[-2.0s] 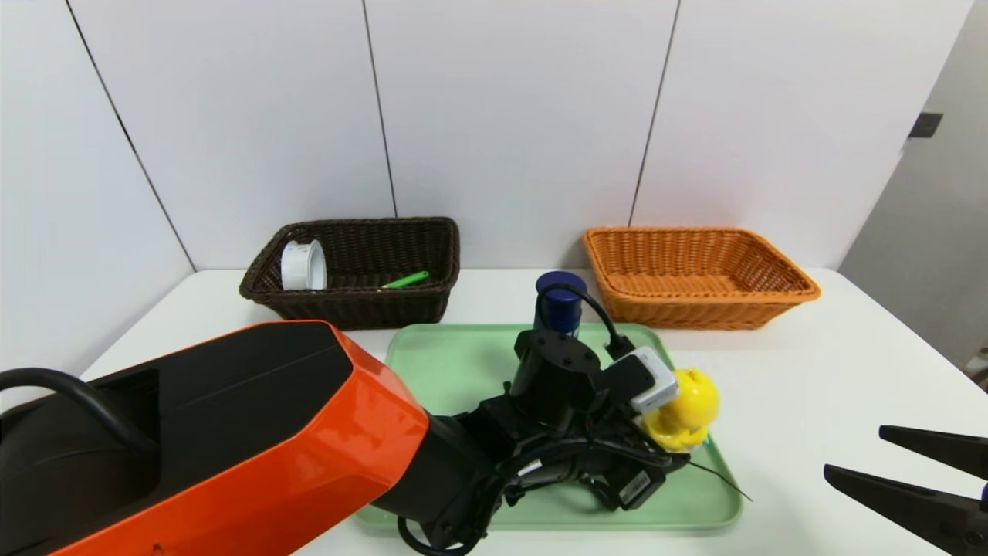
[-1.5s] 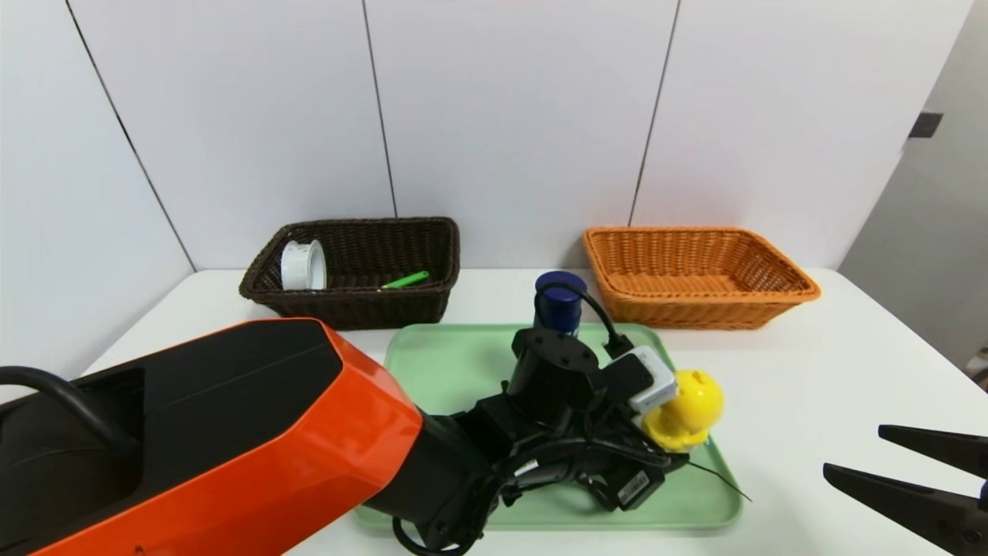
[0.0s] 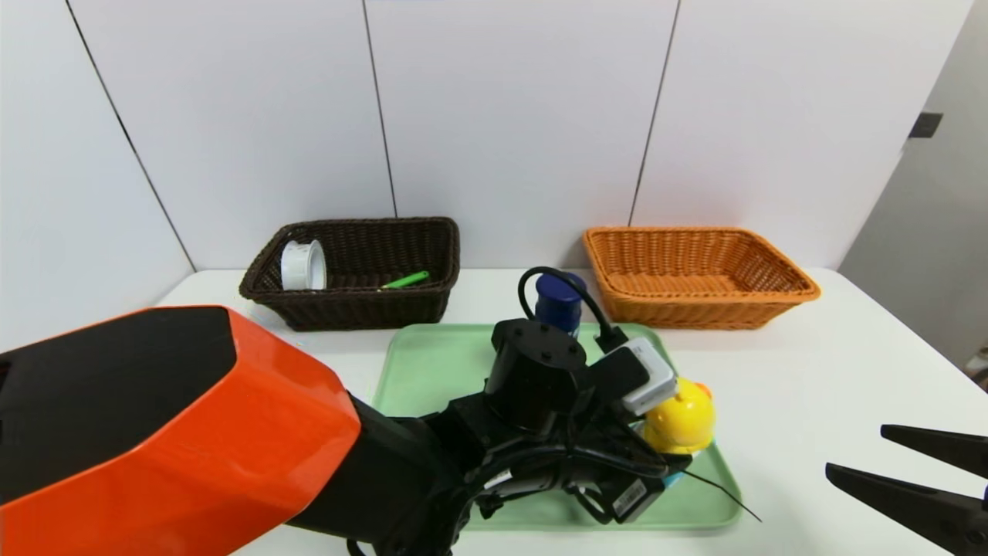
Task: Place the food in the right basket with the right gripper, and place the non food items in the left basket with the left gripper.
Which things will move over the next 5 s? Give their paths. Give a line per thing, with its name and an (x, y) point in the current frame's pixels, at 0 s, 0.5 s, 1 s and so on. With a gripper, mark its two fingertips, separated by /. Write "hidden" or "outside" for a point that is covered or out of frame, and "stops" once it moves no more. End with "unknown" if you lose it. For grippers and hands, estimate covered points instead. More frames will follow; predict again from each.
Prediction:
yellow duck toy: (673, 431) (652, 435) (631, 439) (474, 304) (376, 218) (396, 218) (388, 242) (380, 265) (374, 278) stops
robot's left gripper: (660, 420)/(685, 455) (655, 429)/(682, 467) (616, 428)/(646, 471) (459, 304)/(484, 326) (367, 222)/(391, 231) (395, 227)/(415, 233) (406, 240)/(425, 246) (405, 241)/(433, 249) (392, 217)/(434, 228) (349, 181)/(404, 193) (300, 270)/(360, 295)
robot's right gripper: (830, 474)/(882, 435) (832, 473)/(884, 434) (834, 470)/(887, 436) (840, 471)/(892, 435) (841, 474)/(893, 437) (840, 477)/(892, 441) (839, 478)/(891, 442) (837, 477)/(889, 442) (838, 476)/(891, 442) (832, 455)/(883, 420) (766, 405)/(816, 367)

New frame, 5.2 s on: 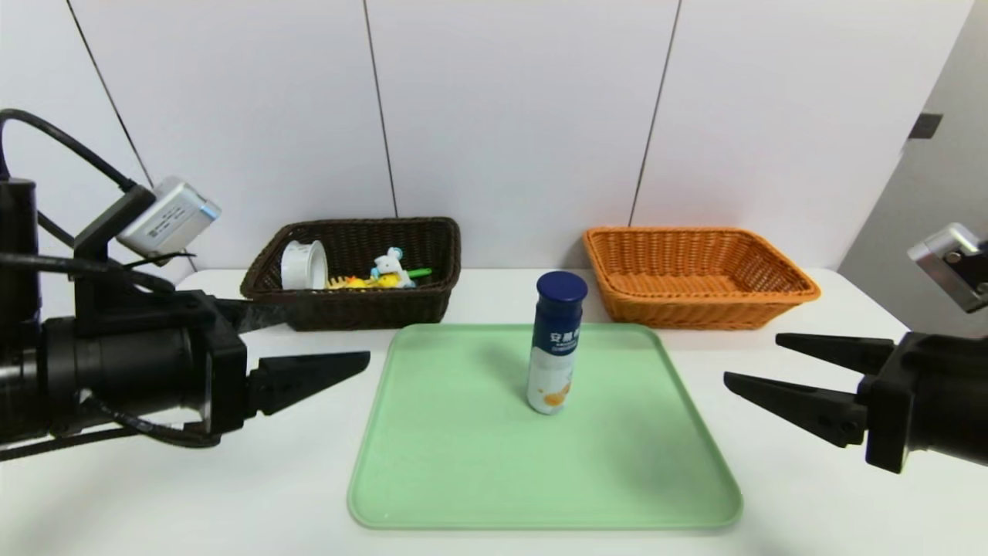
blue and white yogurt bottle: (554, 341) (554, 341) (554, 341) (554, 341) (554, 341) (556, 341) (561, 332) (570, 312) (597, 282) (650, 237) (704, 193)
robot's left gripper: (309, 314)/(363, 356) (333, 309)/(381, 365) (330, 300)/(379, 353) (332, 302)/(382, 354) (330, 302)/(380, 352) (333, 303)/(383, 352) (336, 303)/(385, 352) (336, 301)/(386, 349) stops
robot's right gripper: (729, 382)/(777, 343) (623, 359)/(671, 318) (558, 356)/(609, 313) (534, 335)/(588, 298) (513, 336)/(571, 302) (518, 338)/(576, 307) (537, 328)/(565, 314) (540, 312)/(567, 299) (565, 260)/(593, 251) (634, 192)/(663, 188) (687, 159)/(717, 157)

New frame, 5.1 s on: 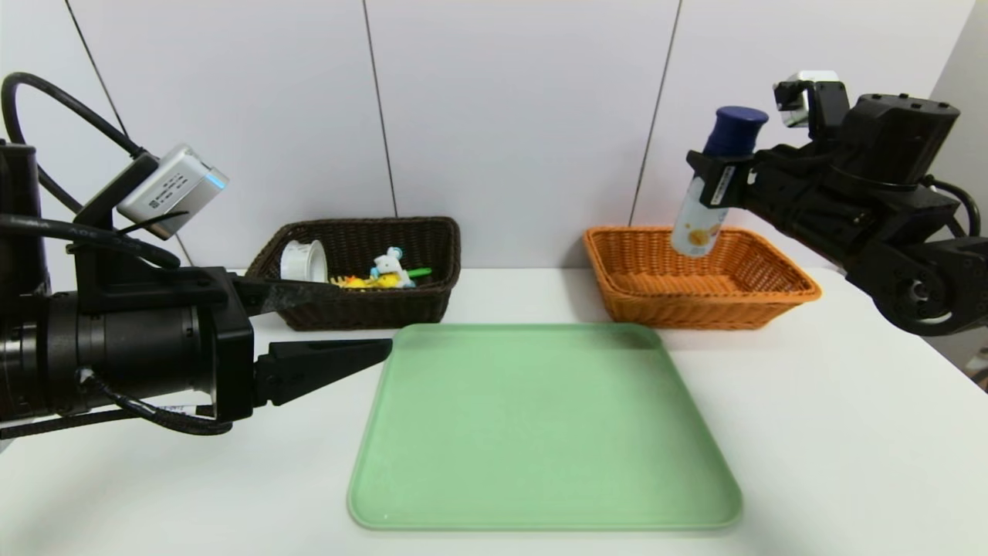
blue and white yogurt bottle: (718, 181) (720, 204) (708, 228) (707, 243) stops
robot's left gripper: (334, 294)/(384, 343) (336, 294)/(386, 341) (340, 297)/(390, 343) (344, 296)/(395, 341) (345, 293)/(396, 336) (335, 286)/(386, 326) (279, 265)/(333, 301) (158, 288)/(234, 323) outside/(91, 457) outside outside
robot's right gripper: (697, 158)/(727, 156) (705, 184)/(734, 183) (694, 208)/(720, 207) (683, 214)/(719, 213) (681, 210)/(733, 208) (703, 198)/(769, 196) (773, 202)/(857, 201) (939, 316)/outside outside outside outside

